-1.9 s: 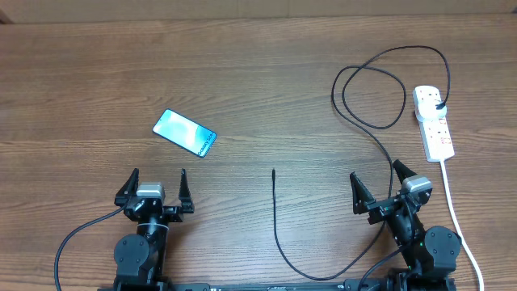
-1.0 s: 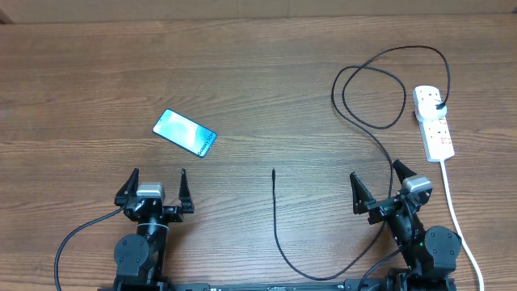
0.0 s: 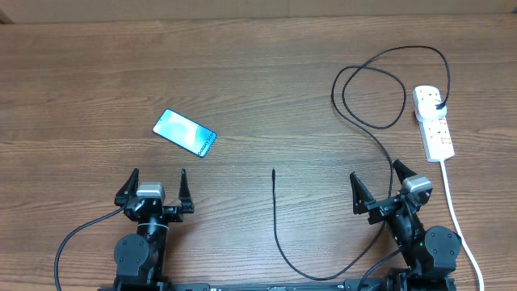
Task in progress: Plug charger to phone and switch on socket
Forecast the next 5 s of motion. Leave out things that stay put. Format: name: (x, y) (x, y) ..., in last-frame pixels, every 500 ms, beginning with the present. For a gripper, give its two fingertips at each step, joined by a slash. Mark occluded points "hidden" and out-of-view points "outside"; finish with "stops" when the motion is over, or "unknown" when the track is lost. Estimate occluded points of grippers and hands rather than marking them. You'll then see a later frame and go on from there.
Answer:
robot's left gripper: (138, 171)/(183, 171) (138, 171)/(183, 171) (139, 171)/(183, 171) (139, 171)/(183, 171) (140, 171)/(184, 171) (136, 171)/(181, 171) (133, 164)/(178, 162) (130, 133)/(176, 127) (153, 138)/(194, 131) (149, 131)/(185, 109) (154, 129)/(187, 102)

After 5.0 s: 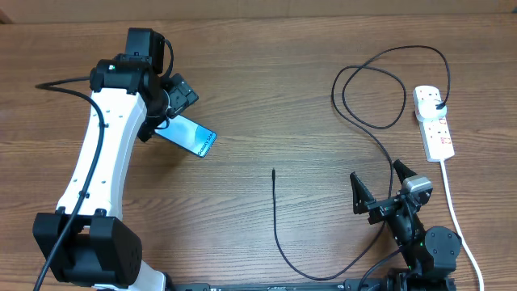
robot's left gripper: (154, 129)/(187, 102) (158, 135)/(186, 104) (166, 141)/(192, 112) (168, 137)/(192, 109) (170, 140)/(193, 113) (172, 145)/(195, 119) (173, 145)/(194, 118) (173, 147)/(193, 120) stops

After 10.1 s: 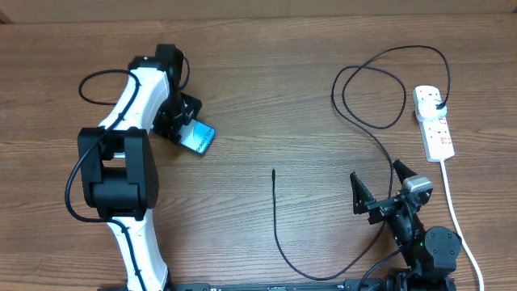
smartphone with blue screen: (183, 129) (193, 115) (217, 110) (237, 104) (243, 105) (245, 105) (247, 102) stops
robot's left gripper: (179, 141)/(192, 120) (190, 128)/(204, 105) (220, 124)/(231, 98) (238, 115)/(247, 86) (242, 117)/(250, 88) (245, 118)/(251, 87) (247, 114)/(252, 82) stops

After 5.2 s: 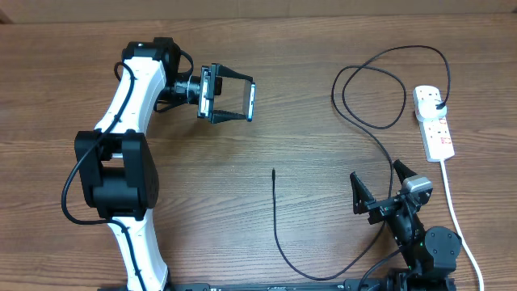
smartphone with blue screen: (248, 99) (247, 102) (238, 110) (220, 121) (208, 129) (209, 129) (214, 126) (223, 123) stops
robot's left gripper: (248, 112)/(252, 79) (247, 114)/(252, 82) (240, 125)/(248, 95) (216, 135)/(230, 111) (197, 142)/(216, 124) (198, 139)/(217, 120) (205, 133)/(223, 114) (214, 132)/(232, 111) stops
robot's right gripper: (355, 175)/(394, 162) (355, 175)/(394, 163) (355, 175)/(394, 162) (355, 175)/(394, 163) (355, 175)/(394, 162) (355, 175)/(394, 162) (357, 171)/(398, 159) (355, 173)/(395, 158) (354, 166)/(394, 151) (334, 128)/(361, 112) (322, 127)/(334, 111)

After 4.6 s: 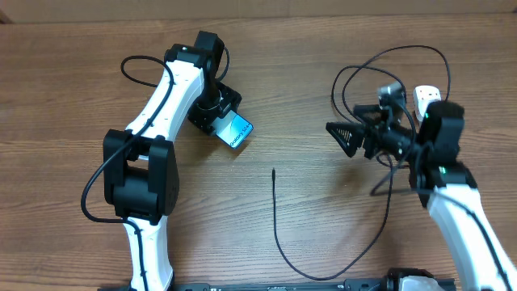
smartphone with blue screen: (224, 123) (225, 123) (226, 122) (234, 121) (242, 120) (254, 121) (261, 123) (268, 125) (274, 126) (277, 127) (280, 126)
robot's left gripper: (215, 132)/(232, 112) (216, 132)/(234, 112) (218, 132)/(235, 111) (225, 132)/(240, 109) (239, 133)/(250, 108) (254, 133)/(265, 108) (263, 135)/(274, 110) (268, 137)/(280, 112) (275, 139)/(288, 115) (279, 140)/(292, 116) (280, 140)/(293, 115)
robot's right gripper: (328, 124)/(351, 108) (323, 124)/(335, 111) (326, 107)/(338, 119) (315, 107)/(325, 120) (291, 107)/(304, 121) (285, 111)/(300, 125) (271, 123)/(291, 135) (274, 123)/(292, 133) (276, 126)/(289, 133) (279, 127)/(289, 132) (282, 128)/(288, 131)

